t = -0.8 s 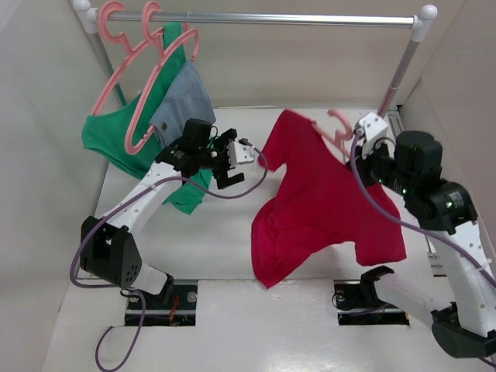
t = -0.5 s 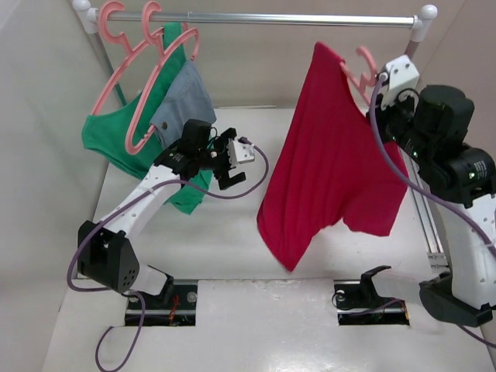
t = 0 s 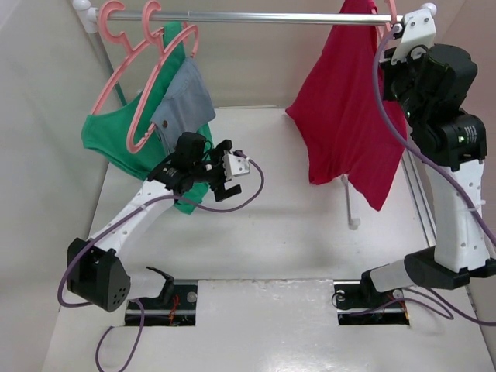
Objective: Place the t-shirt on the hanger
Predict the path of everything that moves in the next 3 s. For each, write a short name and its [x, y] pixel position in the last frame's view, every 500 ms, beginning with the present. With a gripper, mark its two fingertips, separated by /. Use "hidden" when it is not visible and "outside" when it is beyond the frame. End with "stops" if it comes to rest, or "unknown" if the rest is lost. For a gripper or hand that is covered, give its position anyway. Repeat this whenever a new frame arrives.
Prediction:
red t-shirt: [350, 105] [349, 105] [352, 116] [358, 113] [361, 117] stops
pink hanger: [382, 48] [372, 56] [371, 63] stops
robot's left gripper: [235, 160]/[241, 191] [233, 165]/[239, 195] [230, 182]/[236, 211] [223, 201]/[233, 227] [220, 204]/[233, 228] stops
robot's right gripper: [389, 66]/[390, 66] [373, 72]/[373, 72] [368, 101]/[406, 89] [385, 124]/[430, 99] [306, 206]/[325, 190] [301, 210]/[322, 199] [295, 213]/[315, 200]

